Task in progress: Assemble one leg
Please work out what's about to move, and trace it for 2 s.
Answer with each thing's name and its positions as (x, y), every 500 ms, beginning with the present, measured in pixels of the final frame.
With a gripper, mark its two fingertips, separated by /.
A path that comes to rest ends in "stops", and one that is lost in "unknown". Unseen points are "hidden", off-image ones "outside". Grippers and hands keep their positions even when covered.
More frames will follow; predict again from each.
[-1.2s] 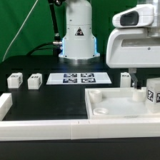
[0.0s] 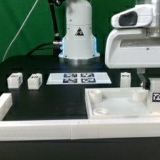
gripper: (150, 89)/outside (149, 88)/outside (151, 87)/(159, 91) (155, 87)/(157, 91) (152, 85)/outside

